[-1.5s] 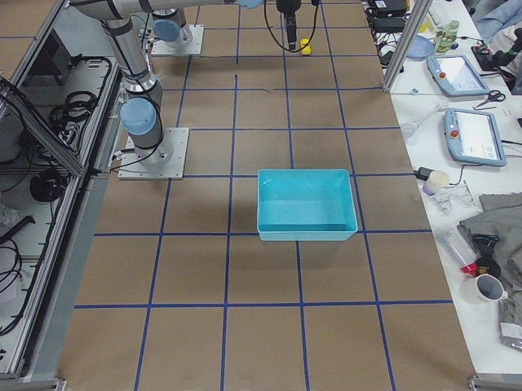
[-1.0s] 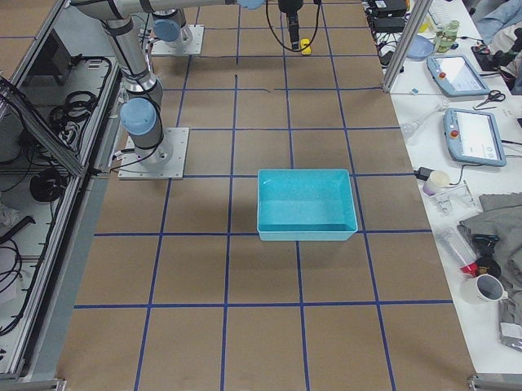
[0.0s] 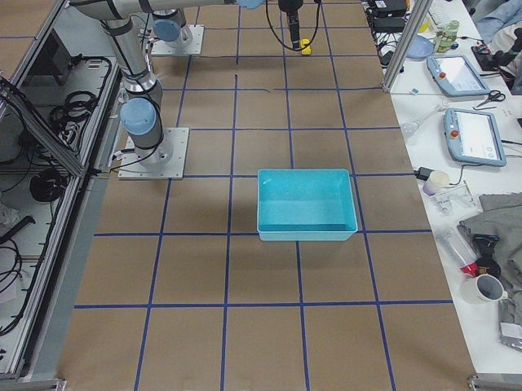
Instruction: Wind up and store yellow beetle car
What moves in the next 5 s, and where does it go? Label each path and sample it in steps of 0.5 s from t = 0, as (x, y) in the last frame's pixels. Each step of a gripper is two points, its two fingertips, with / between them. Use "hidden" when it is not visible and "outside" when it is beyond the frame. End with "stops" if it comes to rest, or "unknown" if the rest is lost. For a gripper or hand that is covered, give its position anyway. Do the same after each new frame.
robot's left gripper: outside outside outside outside outside outside outside/(303, 2) (295, 16)/(312, 18) (295, 31)/(311, 33) (295, 41)/(311, 43) (296, 43)/(310, 45)

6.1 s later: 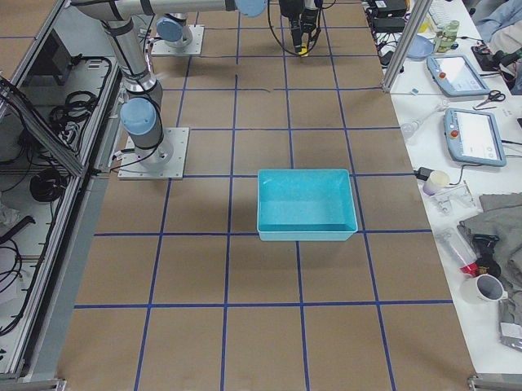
yellow toy beetle car: (303, 48) (302, 47) (302, 45) (301, 44) (301, 42) (301, 40) (301, 38) (301, 44) (301, 68) (301, 96) (302, 124)
robot's left gripper: (299, 48)/(307, 49) (299, 48)/(306, 50) (298, 44)/(305, 46) (297, 42)/(304, 43) (298, 39)/(305, 41) (297, 37)/(304, 38) (297, 37)/(304, 39) (297, 36)/(307, 37) (300, 28)/(312, 30) (302, 4)/(317, 8) outside/(309, 2)
robot's right gripper: (297, 36)/(299, 52) (297, 36)/(299, 52) (297, 36)/(299, 52) (297, 36)/(299, 52) (297, 36)/(299, 52) (297, 37)/(299, 53) (293, 37)/(296, 53) (286, 37)/(288, 53) stops

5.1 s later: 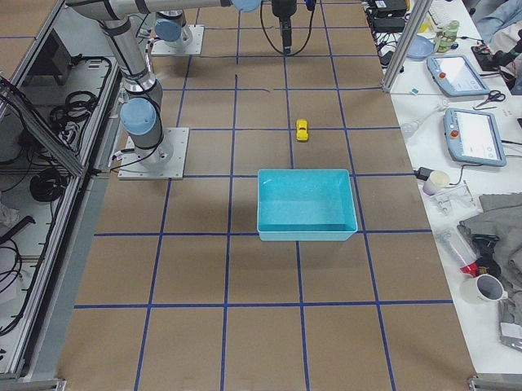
robot's left gripper: outside/(305, 2) outside outside outside outside outside outside outside outside outside outside
robot's right gripper: (286, 38)/(287, 54) (287, 49)/(288, 65) (284, 60)/(286, 75) (284, 64)/(286, 80) (285, 71)/(292, 86) (281, 88)/(297, 99) (282, 106)/(302, 111) (294, 123)/(315, 123) (295, 128)/(315, 127) (296, 129)/(311, 129) (300, 130)/(309, 130)

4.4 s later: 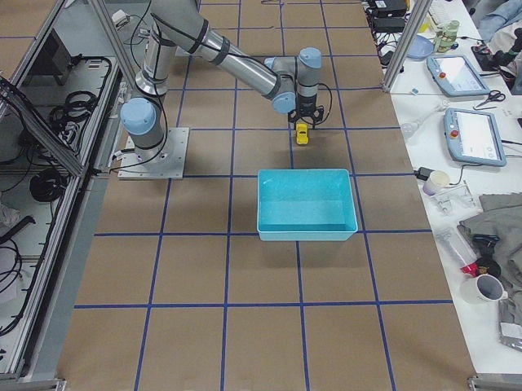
yellow toy beetle car: (302, 134) (309, 133) (315, 132) (321, 138) (320, 164) (311, 185) (305, 198) (302, 201) (300, 204) stops
robot's right gripper: (295, 129)/(312, 129) (299, 130)/(309, 130) (308, 126)/(318, 125) (316, 132)/(326, 132) (315, 160)/(326, 160) (304, 185)/(316, 185) (298, 197)/(309, 198) (295, 200)/(305, 201) (291, 198)/(310, 199) (291, 183)/(316, 185) (283, 144)/(310, 150)

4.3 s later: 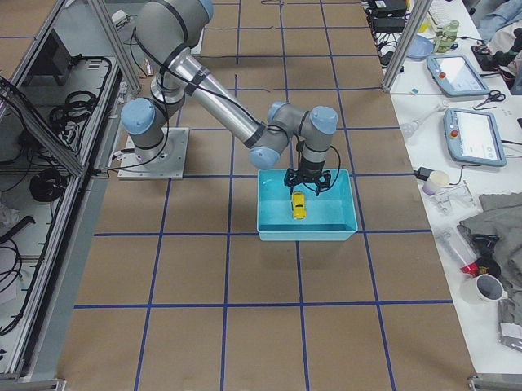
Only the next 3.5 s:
robot's right gripper: (291, 193)/(316, 195) (287, 164)/(313, 168) (275, 120)/(302, 130) (273, 86)/(294, 100) (275, 55)/(286, 69) (284, 48)/(289, 63) (294, 45)/(298, 60) (294, 45)/(296, 61)

